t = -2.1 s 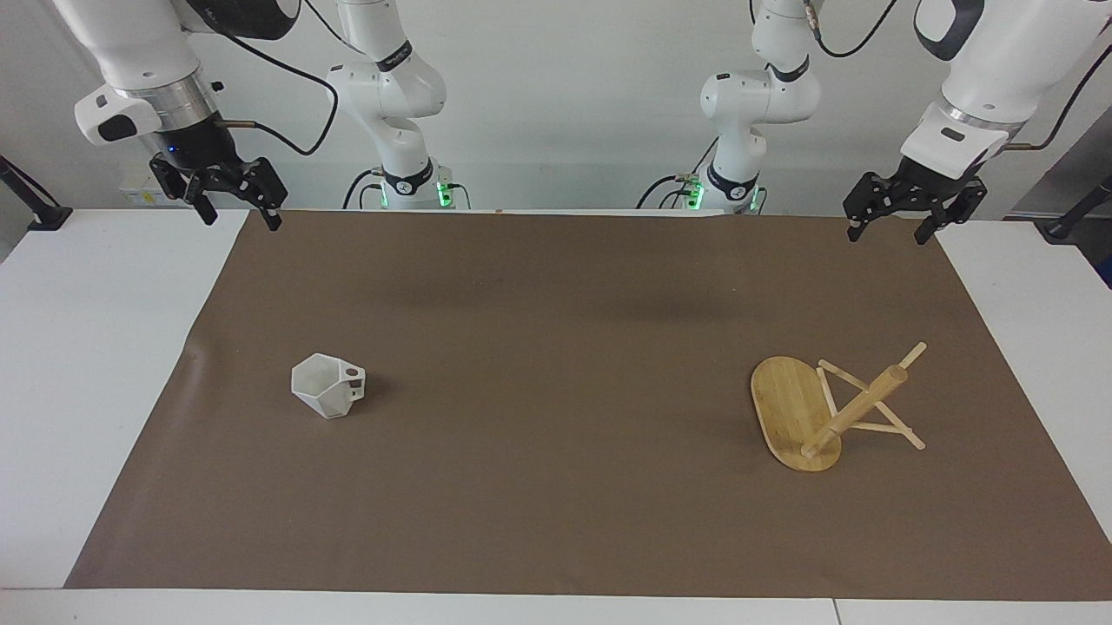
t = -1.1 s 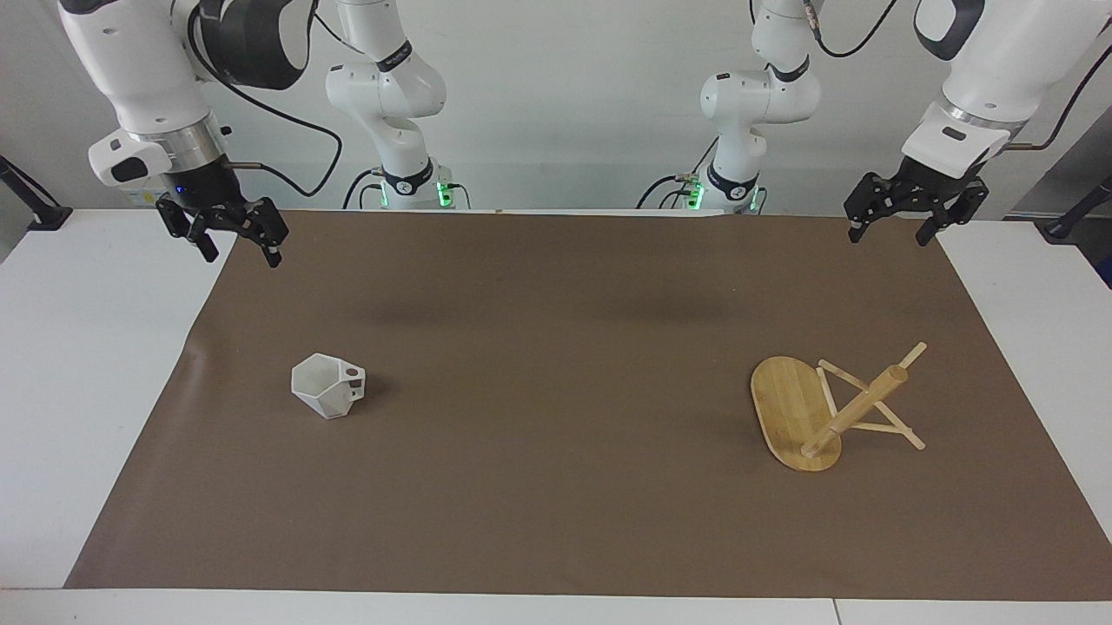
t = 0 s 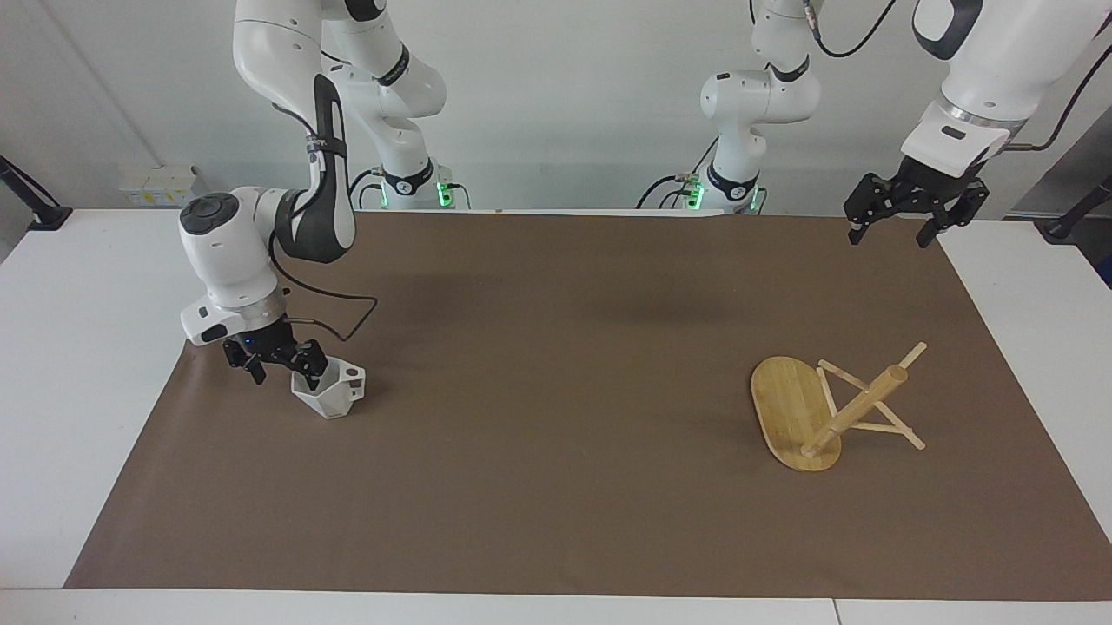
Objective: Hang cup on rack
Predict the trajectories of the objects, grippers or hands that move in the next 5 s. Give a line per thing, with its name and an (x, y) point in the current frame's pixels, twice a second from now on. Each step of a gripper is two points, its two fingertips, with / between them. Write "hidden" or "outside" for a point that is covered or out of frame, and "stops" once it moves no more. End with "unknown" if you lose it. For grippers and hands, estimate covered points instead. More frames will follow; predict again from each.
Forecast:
white hexagonal cup: (327, 385) (327, 385) (318, 388) (337, 370) (432, 312) (578, 240) (662, 197) (689, 185) stops
robot's left gripper: (857, 239)/(921, 241) (858, 240)/(922, 241) (857, 240)/(922, 241) (858, 240)/(922, 241) (855, 242)/(922, 253) (820, 250)/(882, 274) (812, 255)/(872, 290) (790, 242)/(842, 285) (738, 217)/(774, 263) (711, 199)/(739, 244) (686, 198)/(715, 241)
robot's right gripper: (264, 382)/(314, 387) (270, 386)/(309, 390) (290, 390)/(292, 390) (300, 372)/(302, 372) (415, 317)/(418, 316) (549, 250)/(551, 249) (638, 214)/(640, 212) (662, 205)/(664, 203) (659, 212)/(662, 210) stops

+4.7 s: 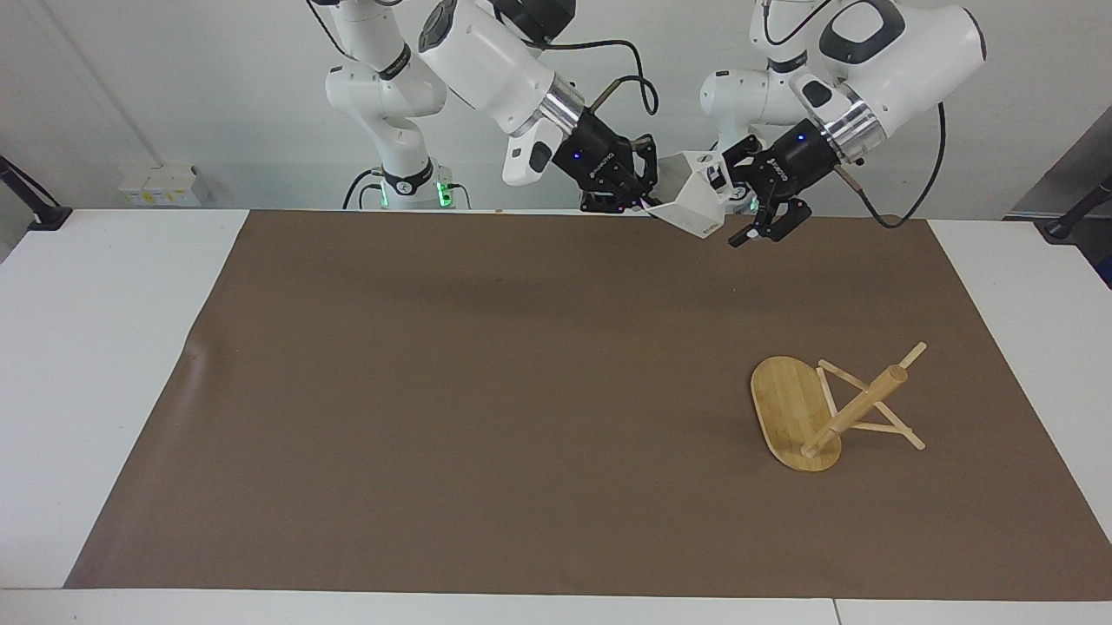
white hexagonal cup: (688, 193) (688, 195) (687, 197) (689, 200) (696, 206) (712, 232) (733, 272) (763, 345) (794, 377) (810, 393) (817, 396)
robot's left gripper: (702, 199)/(731, 243) (685, 197)/(713, 240) (682, 205)/(703, 238) (684, 206)/(705, 239) (692, 212)/(716, 244) (703, 230)/(732, 262) (727, 266)/(764, 293) (748, 333)/(788, 355) (780, 360)/(823, 379) (778, 376)/(818, 390) (781, 379)/(814, 387)
robot's right gripper: (659, 213)/(661, 211) (657, 214)/(660, 213) (655, 219)/(657, 217) (654, 220)/(659, 216) (634, 229)/(674, 199) (566, 260)/(617, 231) (412, 288)/(471, 279) (267, 297)/(329, 294) (193, 292)/(259, 292) (189, 233)/(255, 236) (207, 232)/(269, 235)

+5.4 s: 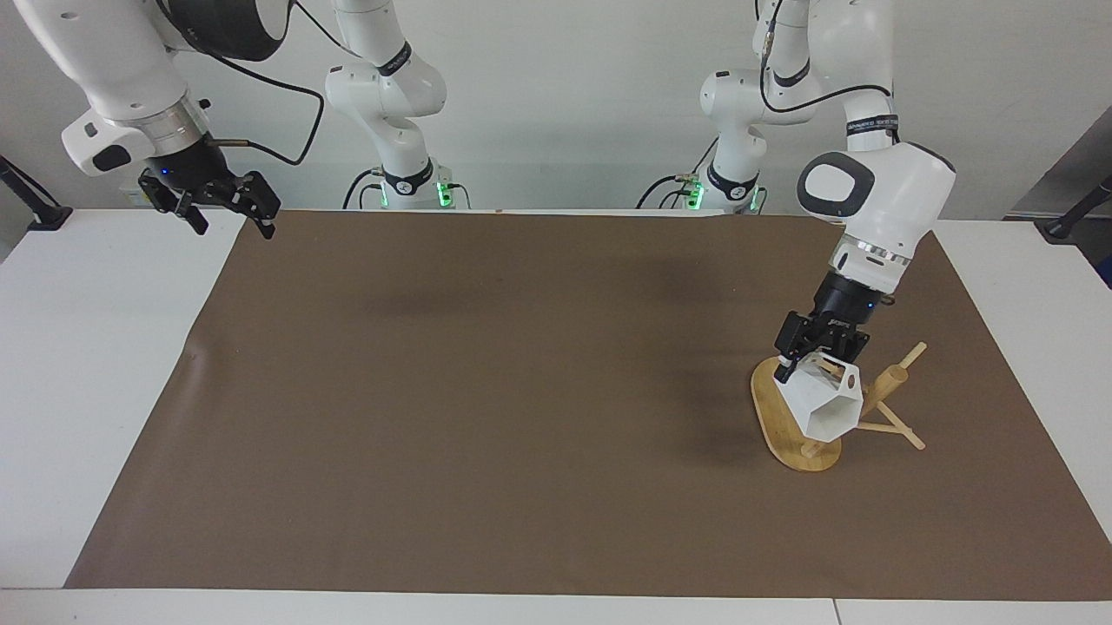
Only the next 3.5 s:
robot's left gripper: (785, 382)/(816, 387) (784, 382)/(816, 387) (786, 366)/(832, 376) (814, 325)/(868, 335) (842, 254)/(903, 261) (838, 239)/(901, 247) (851, 238)/(916, 243) (852, 242)/(918, 247)

